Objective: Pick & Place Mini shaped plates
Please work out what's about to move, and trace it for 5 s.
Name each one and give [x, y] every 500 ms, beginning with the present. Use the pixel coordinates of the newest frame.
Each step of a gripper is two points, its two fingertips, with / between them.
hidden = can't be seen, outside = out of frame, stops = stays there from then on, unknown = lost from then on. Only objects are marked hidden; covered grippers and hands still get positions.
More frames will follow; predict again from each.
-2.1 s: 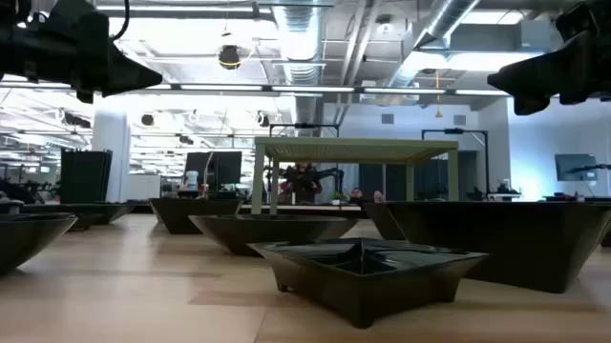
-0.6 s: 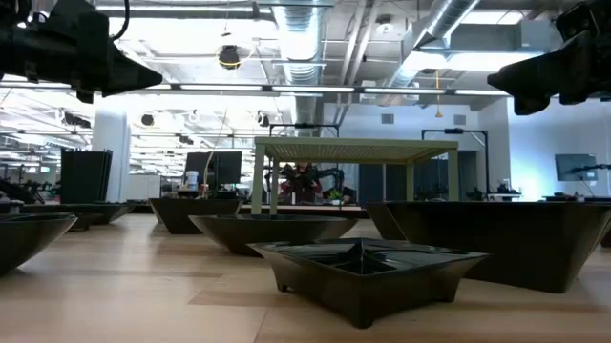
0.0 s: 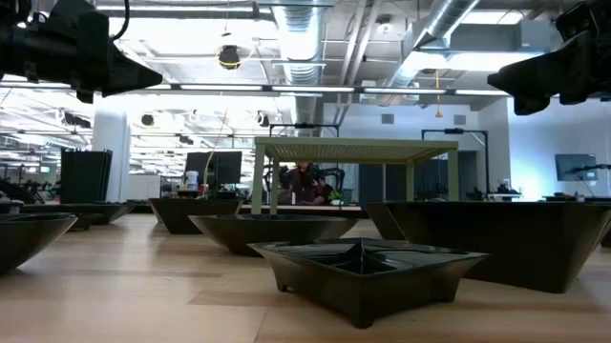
robot's left gripper: [160, 79]/[162, 78] [160, 79]/[162, 78] [160, 79]/[162, 78] [160, 79]/[162, 78] [160, 79]/[162, 78] [160, 79]/[162, 78] [160, 79]/[162, 78] [161, 77]/[162, 75] [164, 54]/[163, 50] [167, 13]/[165, 7] [176, 25]/[175, 17]
robot's right gripper: [498, 76]/[488, 82] [498, 76]/[488, 82] [498, 76]/[488, 82] [498, 76]/[488, 82] [498, 76]/[488, 82] [498, 76]/[488, 82] [498, 76]/[488, 82] [497, 40]/[487, 49] [498, 15]/[487, 25] [417, 35]/[409, 50] [391, 142]/[383, 151]

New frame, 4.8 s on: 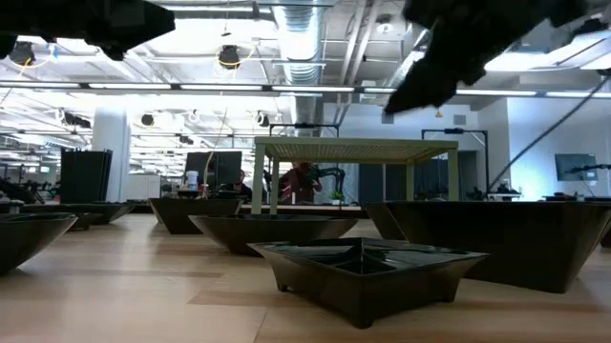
black square mini bowl: [413, 221] [413, 221] [398, 189] [383, 156] [368, 124] [338, 82] [344, 119] [345, 124] [346, 128] stops
robot's left gripper: [175, 24]/[174, 16] [176, 25]/[175, 17] [176, 26]/[175, 19] [176, 26]/[175, 19] [176, 25]/[175, 17] [176, 24]/[175, 15] [176, 24]/[175, 15] [176, 24]/[175, 15] [176, 24]/[175, 15] [175, 12]/outside outside
robot's right gripper: [393, 106]/[386, 116] [383, 182]/[378, 185] [397, 221]/[394, 218] [395, 217]/[394, 217] [361, 110]/[361, 110] [334, 80]/[334, 80] [338, 117]/[338, 117] [342, 129]/[342, 129] [345, 132]/[344, 131] [361, 67]/[358, 65] [425, 18]/[418, 23]

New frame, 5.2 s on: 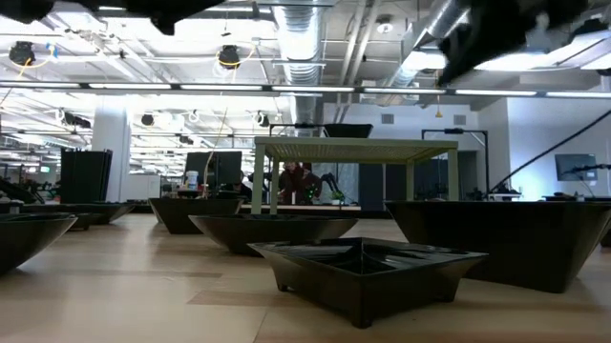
shallow black mini plate: hidden hidden hidden hidden hidden [300, 212] [296, 162] [291, 100] [287, 121] [285, 135] [285, 136]
robot's left gripper: outside [291, 103]/[290, 94] [292, 208]/[288, 208] [291, 220]/[286, 222] [290, 225]/[289, 227] [294, 220]/[293, 220] [306, 91]/[306, 91] [287, 98]/[287, 98] [280, 136]/[280, 136] [281, 134]/[281, 136] [289, 119]/[290, 123]
robot's right gripper: [446, 86]/[440, 89] [470, 122]/[467, 126] [458, 94]/[453, 98] [460, 97]/[456, 101] [461, 98]/[456, 102] [461, 98]/[456, 102] [461, 98]/[456, 102] [461, 98]/[456, 102] [461, 98]/[456, 102] [461, 98]/[456, 102] [443, 92]/[439, 96]

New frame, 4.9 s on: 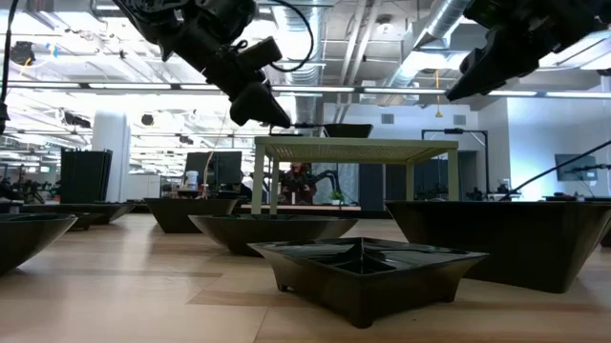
black oval mini plate: hidden hidden hidden hidden hidden hidden [497, 183] [437, 114] [412, 108] [411, 126] [411, 131]
robot's left gripper: [288, 120]/[289, 124] [298, 108]/[298, 112] [296, 107]/[297, 112] [296, 107]/[296, 112] [296, 107]/[296, 111] [296, 107]/[297, 111] [296, 107]/[297, 111] [301, 105]/[301, 109] stops
robot's right gripper: [452, 93]/[447, 97] [416, 112]/[414, 114] [425, 144]/[423, 147] [483, 185]/[487, 188] [522, 227]/[520, 226] [526, 235]/[525, 235] [497, 167]/[497, 167] [417, 73]/[417, 73] [409, 110]/[409, 110] [409, 130]/[409, 130] [402, 127]/[404, 123]

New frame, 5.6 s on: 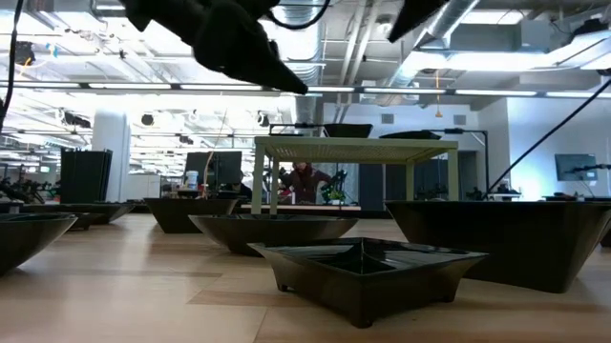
black square mini bowl: [191, 215] [191, 215] [191, 215] [198, 209] [216, 193] [280, 120] [316, 79] [332, 68] [338, 90] [343, 113] [346, 131]
robot's left gripper: [305, 92]/[302, 91] [229, 139]/[223, 133] [178, 201]/[171, 199] [177, 212]/[172, 212] [197, 194]/[197, 194] [272, 90]/[272, 90] [313, 77]/[313, 77] [331, 63]/[331, 63] [339, 105]/[339, 105] stops
robot's right gripper: [393, 39]/[393, 40] [442, 115]/[439, 115] [418, 137]/[414, 139] [412, 139]/[410, 141] [413, 139]/[410, 141] [413, 139]/[410, 141] [416, 130]/[413, 133] [421, 115]/[418, 118] [417, 119]/[415, 122] stops

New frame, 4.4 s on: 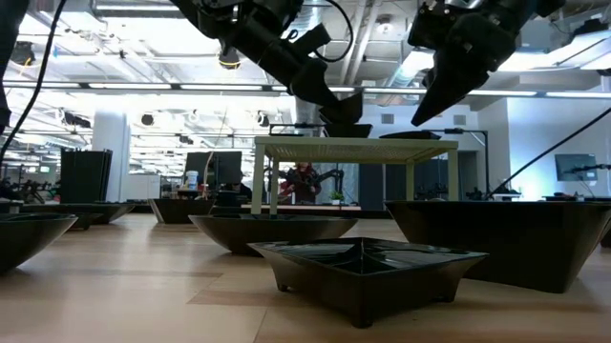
black square mini bowl: [342, 109] [346, 131] stops
black square mini bowl: [182, 211] [182, 211] [182, 211] [182, 211] [182, 211] [182, 211] [187, 207] [202, 193] [282, 75] [329, 77] [345, 108]
robot's left gripper: [339, 106]/[339, 106] [338, 106]/[340, 107] [355, 88]/[357, 89] [272, 144]/[271, 145] [206, 195]/[207, 199] [187, 194]/[190, 195] [170, 210]/[173, 212] [203, 183]/[203, 183] [277, 69]/[277, 69] [325, 77]/[325, 77] [339, 108]/[339, 108]
robot's right gripper: [417, 120]/[415, 122] [417, 120]/[415, 122] [417, 120]/[415, 123] [417, 119]/[414, 122] [415, 118]/[412, 121] [414, 118]/[412, 120] [414, 118]/[412, 120] [413, 116]/[411, 119] [396, 117]/[394, 121] [420, 141]/[416, 148] [436, 140]/[432, 143]

